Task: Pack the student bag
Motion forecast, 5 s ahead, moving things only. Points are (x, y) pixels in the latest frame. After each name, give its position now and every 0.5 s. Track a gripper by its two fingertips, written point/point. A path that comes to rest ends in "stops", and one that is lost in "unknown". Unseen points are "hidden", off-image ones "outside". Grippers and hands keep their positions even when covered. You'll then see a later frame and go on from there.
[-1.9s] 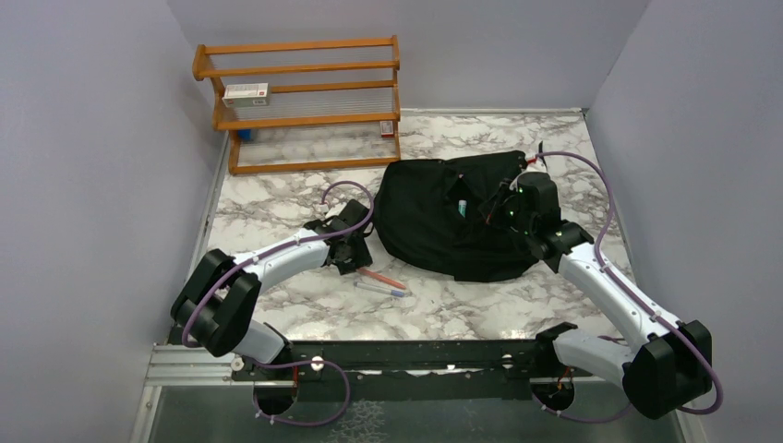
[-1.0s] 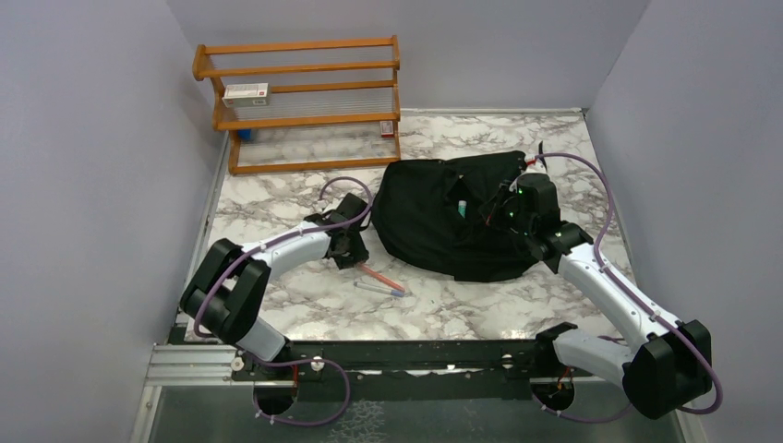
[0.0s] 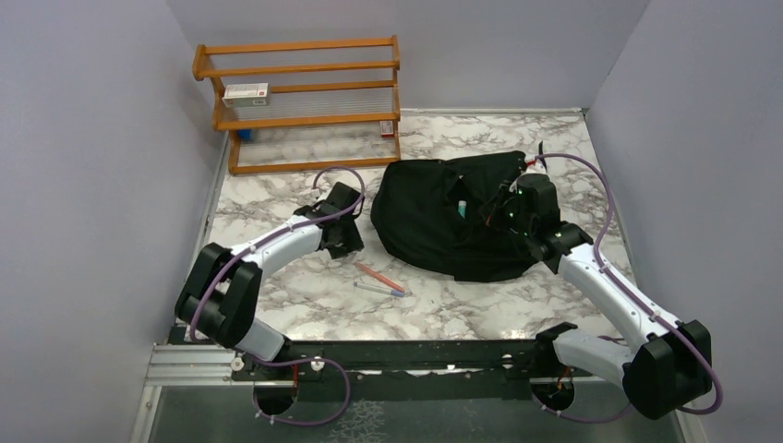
white pen with blue cap: (379, 289) (379, 289) (379, 289) (378, 288) (378, 288) (352, 277) (358, 243) (406, 217) (449, 207) (464, 204) (466, 201)
robot's left gripper: (348, 253)/(359, 249) (361, 266)/(371, 262) (366, 283)/(376, 279) (365, 289)/(376, 285) (368, 284)/(375, 281) (348, 268)/(350, 267) (347, 230)/(349, 229) (403, 198)/(405, 197) (456, 197)/(458, 197) (469, 189)/(470, 189) (476, 185)/(477, 184)

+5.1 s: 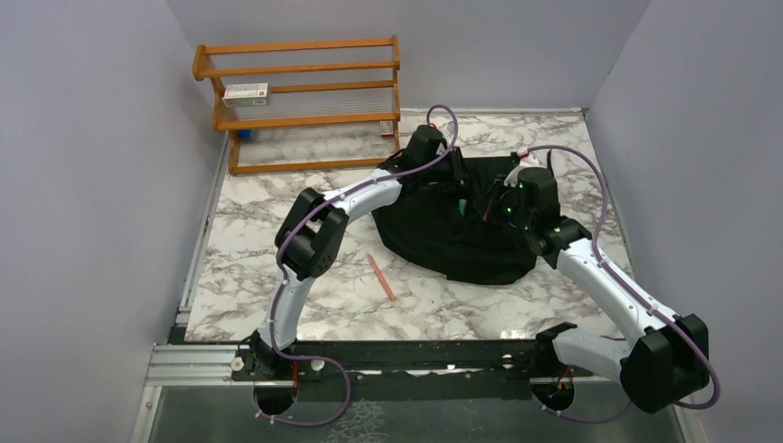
orange pen: (380, 277) (380, 277) (380, 277) (380, 277) (380, 277) (380, 277) (380, 275) (368, 265) (350, 255) (352, 248) (373, 219)
robot's left gripper: (475, 185)/(478, 184) (464, 192)/(470, 189) (430, 192)/(437, 191) (360, 252)/(367, 249) (367, 269)/(375, 266) (373, 271)/(381, 269) (380, 270)/(384, 269) (365, 258)/(365, 258) (346, 250)/(354, 249) (349, 250)/(349, 250) (373, 204)/(373, 204)

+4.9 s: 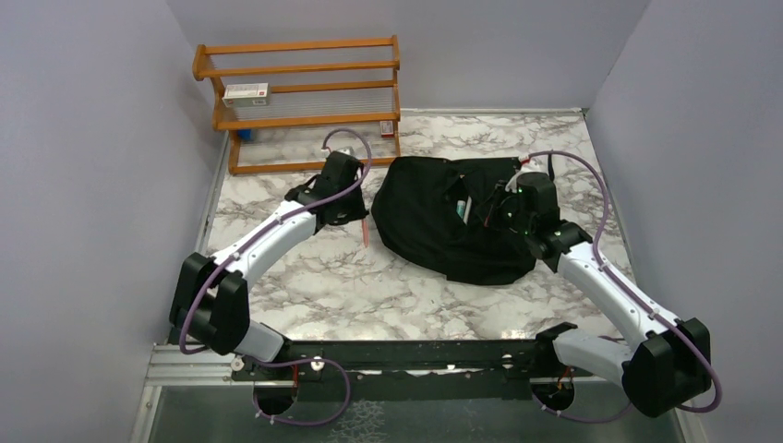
orange pen: (363, 220) (412, 212) (450, 220) (460, 217) (470, 210) hidden hidden hidden hidden hidden hidden
robot's left gripper: (364, 214)/(364, 214) (414, 205)/(414, 205) (453, 214)/(453, 214) (466, 206)/(466, 206) (478, 192)/(478, 192) (478, 195)/(483, 194) (465, 193)/(472, 192) (446, 193)/(453, 193) (437, 185)/(446, 186) (443, 189)/(456, 194) (433, 187)/(450, 194)

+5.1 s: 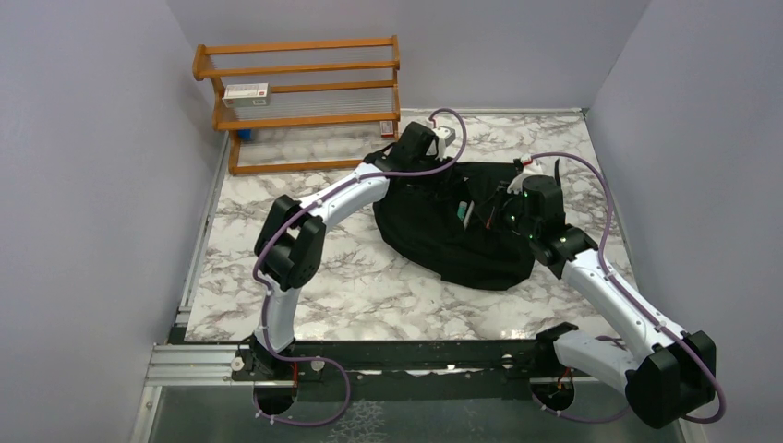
black backpack: (455, 221) (455, 221) (450, 220) (444, 217) (438, 219) stops
white pen with blue cap: (469, 215) (468, 215) (460, 210) (455, 209) (450, 223) hidden hidden hidden hidden hidden hidden
robot's left gripper: (432, 187)/(449, 194) (444, 196)/(444, 196) (446, 192)/(446, 192) (431, 194)/(431, 194) (424, 196)/(424, 196) (426, 192)/(426, 192) stops
robot's right gripper: (476, 209)/(477, 209) (476, 209)/(477, 209) (466, 202)/(467, 201) (467, 194)/(468, 194) (450, 214)/(450, 214) (442, 213)/(445, 213) (451, 188)/(465, 187) (446, 170)/(457, 178) (440, 157)/(450, 167) (436, 159)/(445, 169) (431, 161)/(440, 172)

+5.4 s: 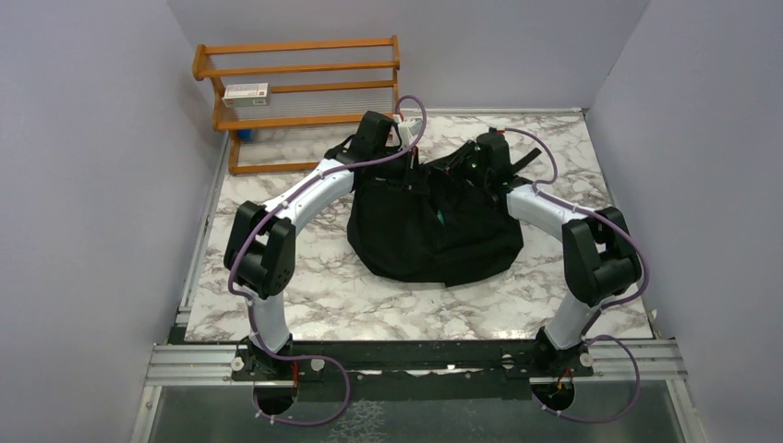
robot's left gripper: (429, 191)/(429, 191) (428, 194)/(428, 194) (420, 182)/(425, 183) (412, 175)/(419, 175) (403, 167)/(412, 163) (404, 173)/(415, 164) (419, 175)/(431, 166) (423, 179)/(426, 177) (421, 175)/(421, 175) (415, 168)/(415, 168) (414, 167)/(414, 167)
robot's right gripper: (432, 165)/(435, 168) (432, 164)/(433, 165) (429, 163)/(430, 163) (432, 162)/(432, 163) (425, 169)/(425, 169) (423, 175)/(423, 175) (423, 178)/(423, 178) (422, 180)/(423, 180) (424, 191)/(424, 190) (426, 207)/(427, 207) (434, 224)/(435, 224)

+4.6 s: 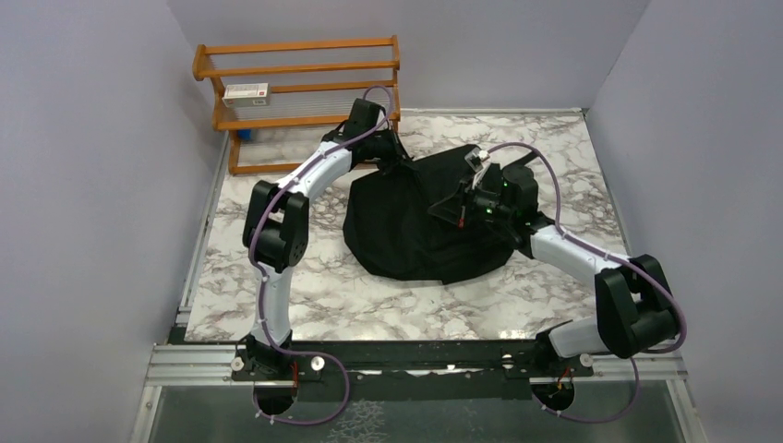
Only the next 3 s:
robot's left gripper: (415, 167)/(415, 167) (414, 168)/(414, 168) (411, 169)/(411, 169) (393, 148)/(404, 145) (351, 126)/(374, 125) (291, 186)/(327, 182) (289, 206)/(324, 200)
robot's right gripper: (428, 210)/(429, 210) (436, 229)/(436, 229) (443, 241)/(443, 241) (450, 240)/(455, 237) (483, 194)/(504, 193) (510, 196)/(547, 205) (506, 214)/(543, 222)

